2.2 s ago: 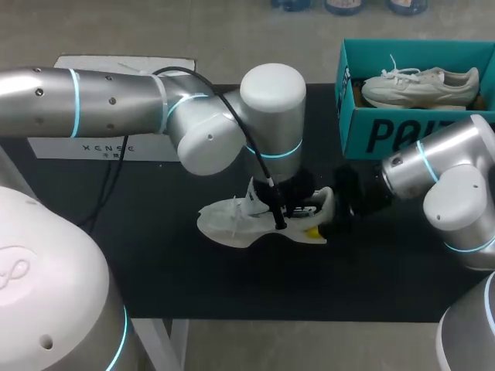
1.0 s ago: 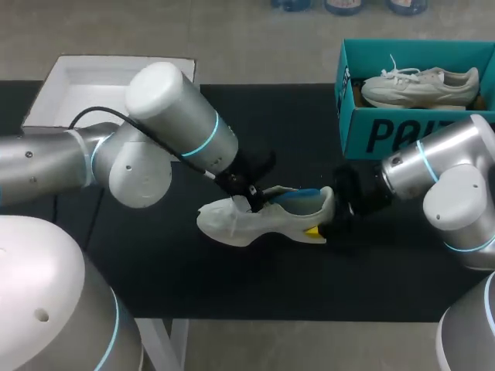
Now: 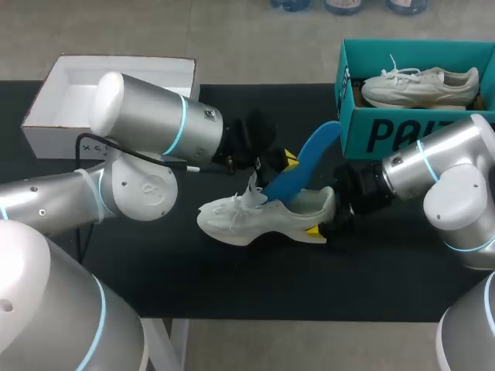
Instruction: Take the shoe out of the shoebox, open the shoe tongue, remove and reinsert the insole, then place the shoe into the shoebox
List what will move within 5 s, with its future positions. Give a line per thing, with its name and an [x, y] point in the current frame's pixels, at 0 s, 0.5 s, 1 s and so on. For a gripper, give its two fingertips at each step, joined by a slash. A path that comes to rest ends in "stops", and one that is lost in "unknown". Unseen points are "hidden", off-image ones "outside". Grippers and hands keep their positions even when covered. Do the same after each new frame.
blue and black insole: [292, 172] [298, 160] [300, 156] [316, 143] [316, 141] [303, 140] [306, 154] [309, 166] [312, 179] stops
left gripper: [299, 165]/[299, 161] [305, 148]/[306, 144] [308, 143]/[309, 139] [317, 138]/[317, 134] [309, 138]/[310, 134] [288, 138]/[289, 133] [289, 152]/[290, 146] [291, 164]/[291, 157] [293, 175]/[293, 169] stops

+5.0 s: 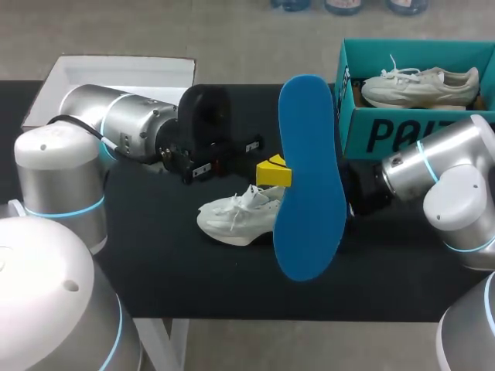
right gripper: [305, 233]/[309, 197] [309, 233]/[306, 190] [315, 227]/[302, 184] [319, 221]/[300, 182] [320, 220]/[301, 182] [321, 218]/[302, 181] [322, 217]/[302, 181] [322, 217]/[302, 181] [322, 217]/[302, 181] [322, 217]/[302, 181] [315, 218]/[299, 181]

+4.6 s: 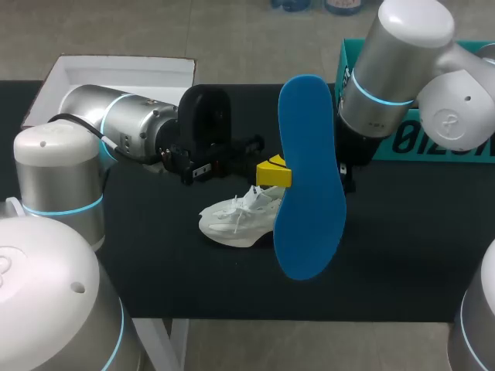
white sneaker: [267, 213] [267, 213] [267, 213] [267, 213] [267, 213] [268, 212] [270, 179] [275, 172] [277, 175] [279, 179] [281, 187]
right gripper: [322, 217]/[302, 181] [314, 218]/[298, 181] [306, 219]/[293, 182] [300, 222]/[292, 186] [299, 224]/[292, 193] [299, 220]/[294, 196] [294, 195]/[299, 172] [281, 196]/[305, 180] [278, 196]/[304, 185] [276, 196]/[304, 190] [277, 206]/[305, 199]

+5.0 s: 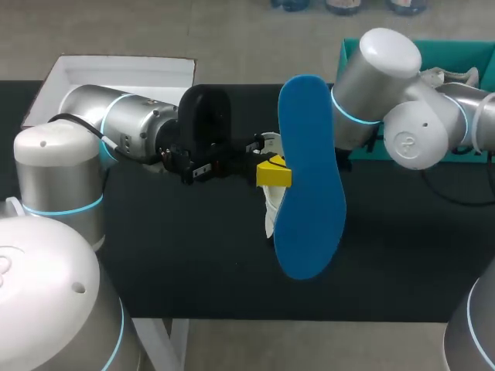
right gripper: [277, 206]/[305, 199] [276, 194]/[315, 196] [283, 185]/[318, 199] [288, 163]/[319, 185] [311, 124]/[336, 153] [331, 100]/[352, 131] [342, 88]/[361, 122] [344, 85]/[363, 120] [344, 85]/[363, 120] [345, 70]/[359, 108] [347, 48]/[356, 91]

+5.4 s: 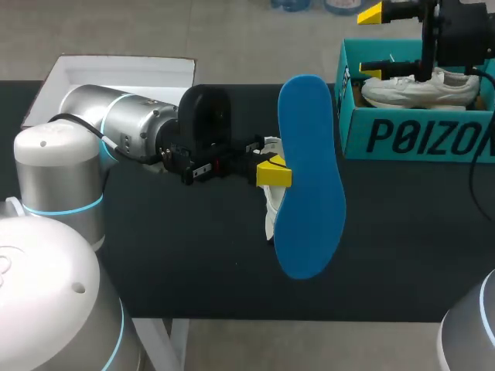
blue and black insole: [310, 180] [300, 165] [291, 149] [287, 139] [289, 121] [291, 87] [293, 70] [295, 79] [302, 78] [313, 76] [316, 79]
left gripper: [292, 179]/[292, 172] [282, 165]/[284, 159] [273, 152]/[276, 146] [269, 143]/[273, 138] [270, 123]/[273, 119] [271, 87]/[275, 83] [278, 77]/[282, 73] [282, 86]/[285, 82] [288, 83]/[291, 79] [299, 82]/[303, 77] [291, 87]/[307, 73]
right gripper: [357, 21]/[359, 70] [358, 21]/[357, 69] [359, 20]/[356, 68] [359, 20]/[355, 68] [359, 20]/[355, 68] [359, 20]/[355, 68] [355, 18]/[351, 66] [349, 15]/[345, 64] [335, 37]/[335, 71] [325, 47]/[325, 68] [319, 58]/[320, 63]

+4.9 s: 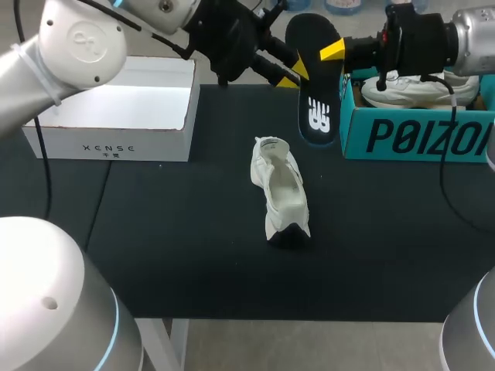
blue and black insole: [316, 77] [312, 91] [305, 91] [299, 92] [296, 95] [296, 97] [309, 83] [318, 61] [323, 48] [320, 50] [316, 57]
left gripper: [299, 88]/[309, 79] [258, 80]/[302, 47] [257, 55]/[310, 33] [258, 33]/[318, 20] [265, 23]/[328, 14] [264, 26]/[327, 17] [265, 29]/[326, 9] [262, 48]/[311, 10] [268, 56]/[304, 7] [286, 47]/[306, 14] [298, 42]/[307, 32]
right gripper: [320, 56]/[321, 60] [316, 70]/[317, 74] [309, 70]/[309, 75] [302, 72]/[303, 76] [299, 74]/[300, 79] [299, 76]/[300, 80] [312, 63]/[312, 68] [321, 43]/[321, 48] [325, 30]/[325, 36] [322, 30]/[322, 36] [320, 30]/[320, 44]

